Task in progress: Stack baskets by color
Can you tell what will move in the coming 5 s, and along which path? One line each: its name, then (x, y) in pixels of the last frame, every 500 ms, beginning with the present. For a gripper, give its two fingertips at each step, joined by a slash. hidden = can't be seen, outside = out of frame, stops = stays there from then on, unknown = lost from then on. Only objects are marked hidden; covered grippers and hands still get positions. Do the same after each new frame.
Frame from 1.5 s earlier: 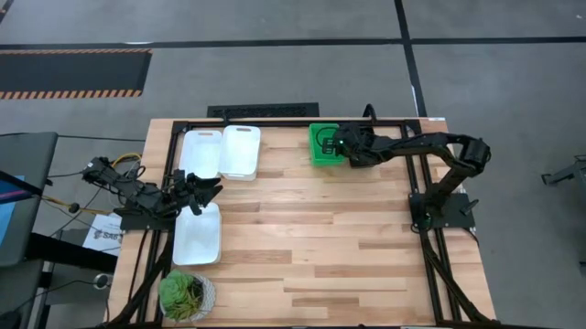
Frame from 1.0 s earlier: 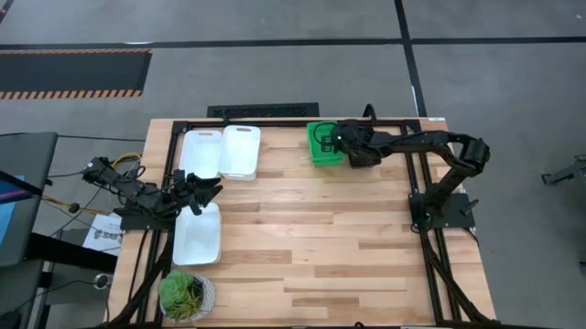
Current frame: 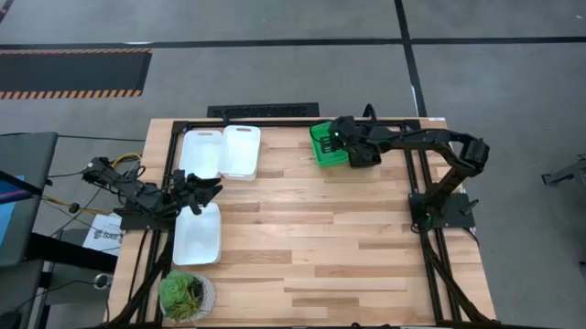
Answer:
white plastic basket: (240, 153) (240, 153) (240, 153) (240, 153) (240, 153) (240, 153) (240, 153) (245, 149) (240, 144) (226, 140) (211, 137)
robot's left gripper: (221, 180)/(222, 186) (221, 181)/(223, 188) (221, 181)/(223, 188) (216, 174)/(215, 181) (209, 158)/(221, 163) (211, 146)/(222, 151) (205, 143)/(216, 149) (204, 142)/(215, 148) stops
robot's right gripper: (331, 139)/(340, 137) (335, 133)/(345, 130) (316, 149)/(325, 145) (290, 160)/(297, 154) (292, 151)/(298, 146) (259, 170)/(263, 161) (233, 174)/(234, 165) (238, 176)/(239, 168) (248, 170)/(248, 169) (222, 166)/(222, 166) (209, 168)/(209, 168)

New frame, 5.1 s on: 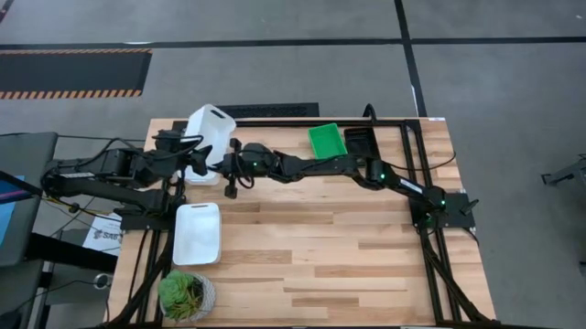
white plastic basket: (208, 136) (219, 146) (231, 156) (250, 158) (274, 154) (277, 155) (275, 156) (274, 157) (274, 157) (274, 143) (275, 138)
white plastic basket: (202, 157) (216, 160) (230, 163) (250, 161) (274, 158) (277, 158) (275, 160) (274, 161) (274, 161) (274, 147) (275, 142)
robot's right gripper: (208, 167)/(208, 167) (210, 176)/(210, 176) (224, 185)/(224, 185) (256, 183)/(256, 183) (279, 181)/(279, 181) (279, 182)/(279, 182) (279, 181)/(278, 178) (275, 182)/(276, 174) (272, 203)/(272, 202) (272, 180)/(272, 180) (272, 178)/(272, 177)

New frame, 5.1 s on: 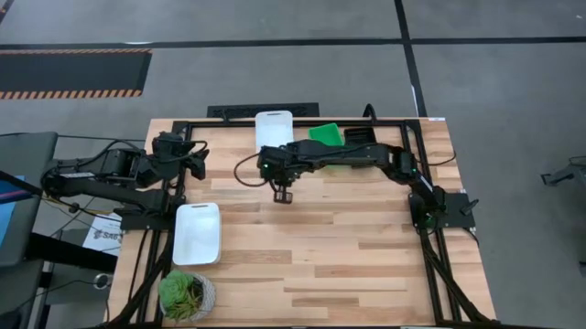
white plastic basket: (197, 234) (197, 234) (197, 234) (197, 234) (197, 234) (199, 233) (203, 232) (206, 231) (230, 229) (253, 226) (264, 225)
robot's left gripper: (196, 144)/(209, 150) (196, 145)/(208, 151) (195, 145)/(208, 150) (195, 144)/(207, 149) (199, 162)/(210, 168) (208, 200)/(214, 209) (211, 197)/(215, 207) (227, 201)/(230, 209) (272, 191)/(274, 197) (272, 184)/(274, 194) (234, 175)/(240, 190)
robot's right gripper: (278, 178)/(278, 177) (319, 178)/(319, 177) (327, 171)/(327, 171) (312, 162)/(312, 162) (274, 179)/(274, 178) (273, 199)/(273, 198) (281, 209)/(281, 208) (283, 221)/(283, 220) (289, 230)/(289, 229) (297, 227)/(296, 224) (283, 222)/(275, 210)

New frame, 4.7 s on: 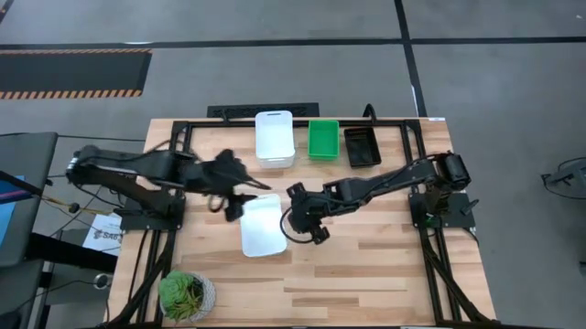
white plastic basket: (263, 225) (265, 225) (266, 225) (268, 225) (274, 236) (278, 171) (276, 130) (282, 120) (278, 123) stops
robot's left gripper: (256, 179)/(259, 194) (226, 171)/(233, 185) (221, 169)/(230, 183) (220, 168)/(228, 182) (219, 168)/(228, 182) (218, 166)/(227, 179) stops
robot's right gripper: (295, 224)/(291, 216) (278, 218)/(274, 205) (280, 214)/(285, 203) (278, 226)/(285, 219) (283, 222)/(283, 222) (286, 166)/(287, 166) (289, 127)/(289, 127) (295, 120)/(295, 120) (288, 124)/(288, 124) (293, 124)/(293, 124) (293, 125)/(293, 125)

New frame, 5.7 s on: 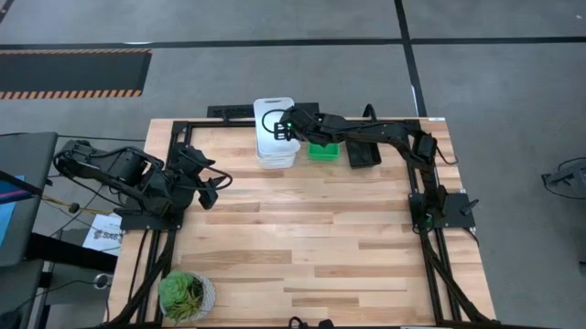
robot's left gripper: (216, 162)/(226, 176) (216, 162)/(225, 176) (216, 162)/(225, 176) (216, 163)/(226, 177) (216, 161)/(226, 174) (206, 139)/(220, 151) (208, 141)/(222, 154) (212, 146)/(213, 164) (180, 144)/(176, 157) (186, 154)/(182, 167) (173, 150)/(167, 166)
robot's right gripper: (292, 126)/(292, 126) (290, 126)/(294, 126) (283, 125)/(291, 124) (278, 124)/(287, 121) (277, 133)/(285, 130) (301, 113)/(308, 106) (353, 143)/(356, 133) (358, 172)/(356, 163) (401, 162)/(397, 153) (381, 177)/(377, 168) (397, 172)/(394, 162)

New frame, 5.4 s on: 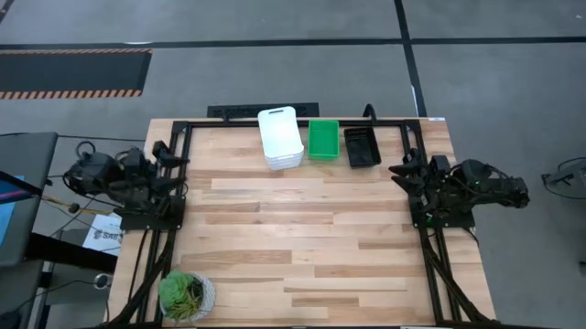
robot's left gripper: (188, 159)/(185, 175) (213, 184)/(210, 200) (227, 196)/(224, 211) stops
robot's right gripper: (393, 176)/(391, 166) (383, 182)/(381, 173) (370, 190)/(369, 182) (365, 195)/(365, 186) stops

